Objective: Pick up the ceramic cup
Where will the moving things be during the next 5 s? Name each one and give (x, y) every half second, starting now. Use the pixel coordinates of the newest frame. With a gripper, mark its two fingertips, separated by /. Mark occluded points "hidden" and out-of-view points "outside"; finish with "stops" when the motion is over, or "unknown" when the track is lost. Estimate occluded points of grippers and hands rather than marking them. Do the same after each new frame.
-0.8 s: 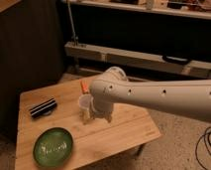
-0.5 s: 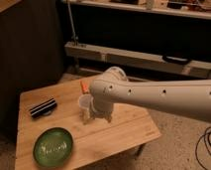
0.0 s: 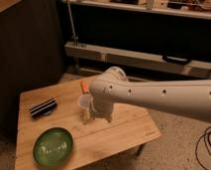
robot's right gripper: (106, 120)/(84, 124) (106, 120)/(84, 124) (106, 120)/(84, 124) (106, 118)/(83, 121) (107, 99)/(88, 99) (114, 86)/(98, 82) (121, 86)/(106, 80) (111, 91)/(95, 88) (104, 95)/(87, 94) (101, 99)/(84, 100) (95, 105)/(78, 107)

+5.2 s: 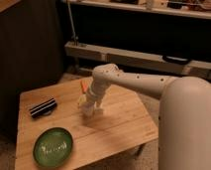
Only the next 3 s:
robot's right gripper: (95, 106)/(78, 107) (98, 104)/(82, 104) (100, 99)/(84, 98) (101, 101)/(84, 100) (102, 102)/(86, 100) (99, 103)/(86, 102) (94, 102)/(91, 102)

